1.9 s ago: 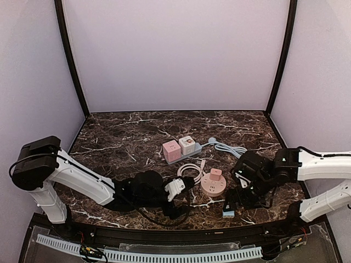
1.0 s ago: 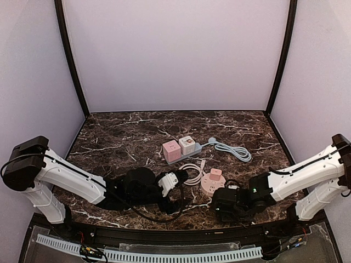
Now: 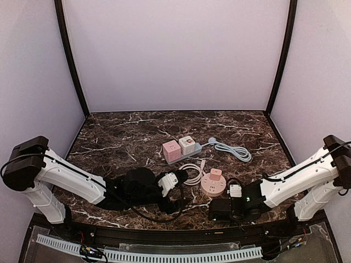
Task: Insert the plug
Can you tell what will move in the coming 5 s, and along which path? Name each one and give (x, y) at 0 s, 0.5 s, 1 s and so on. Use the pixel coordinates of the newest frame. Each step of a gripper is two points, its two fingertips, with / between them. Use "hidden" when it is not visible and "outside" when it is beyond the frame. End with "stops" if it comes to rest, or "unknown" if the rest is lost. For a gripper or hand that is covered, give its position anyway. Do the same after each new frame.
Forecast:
blue plug adapter: hidden hidden (212, 181) (208, 171) (204, 169) hidden hidden hidden hidden (201, 157) (201, 154)
robot's left gripper: (180, 181)/(190, 200) (176, 178)/(187, 197) (169, 157)/(182, 170) (180, 153)/(190, 163) (187, 159)/(197, 166) (194, 162)/(203, 168) (197, 166)/(204, 171) (203, 169)/(207, 172) (205, 169)/(208, 171) (204, 162)/(207, 164) (199, 154)/(201, 158)
robot's right gripper: (224, 213)/(234, 213) (222, 210)/(233, 209) (207, 187)/(217, 182) (205, 175)/(214, 166) (203, 174)/(211, 164) (202, 175)/(210, 165) (200, 174)/(208, 164) (199, 175)/(206, 165) (200, 174)/(208, 164) (202, 168)/(223, 149) (222, 141)/(244, 133)

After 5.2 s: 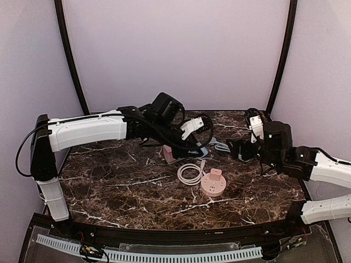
blue plug adapter: (201, 151) (206, 169) (211, 184) (213, 182) (214, 183) (214, 183) (213, 184) (212, 186) hidden (208, 191) (209, 191)
round pink power strip: (213, 185) (213, 185) (213, 185) (213, 185) (213, 185) (213, 185) (213, 186) (211, 188) (210, 190) stops
robot's left gripper: (200, 150)/(202, 155) (202, 167)/(201, 173) (212, 182)/(209, 188) (214, 181)/(212, 186) (215, 182)/(212, 187) (216, 181)/(214, 186) (215, 184)/(213, 190) (213, 187)/(211, 192) (209, 190)/(207, 195) stops
robot's right gripper: (227, 140)/(248, 134) (231, 140)/(252, 135) (231, 141)/(252, 136) (231, 143)/(252, 137) (231, 144)/(252, 139) (230, 145)/(251, 139) (230, 145)/(251, 139) (229, 147)/(250, 141) (229, 147)/(250, 141) (228, 149)/(249, 142) (227, 149)/(248, 143)

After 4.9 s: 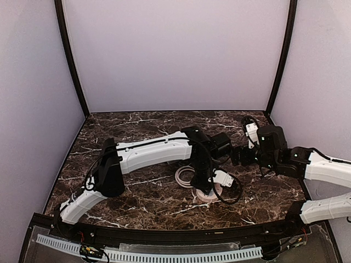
blue plug adapter: (208, 191) (209, 191) (209, 191) hidden hidden (214, 186) stops
robot's left gripper: (210, 190)/(207, 195) (210, 191)/(208, 195) (210, 191)/(207, 196) (213, 189)/(208, 202) (216, 185)/(209, 205) (207, 181)/(201, 201) (197, 165)/(194, 186) (164, 140)/(172, 158) (110, 127)/(129, 138) (78, 137)/(98, 139) (80, 136)/(99, 139)
robot's right gripper: (228, 149)/(248, 143) (227, 150)/(248, 143) (227, 150)/(248, 143) (227, 150)/(248, 143) (228, 149)/(248, 143) (228, 149)/(248, 142) (227, 150)/(248, 143) (226, 143)/(247, 137) (232, 127)/(254, 125) (249, 135)/(270, 133) (260, 137)/(279, 136)

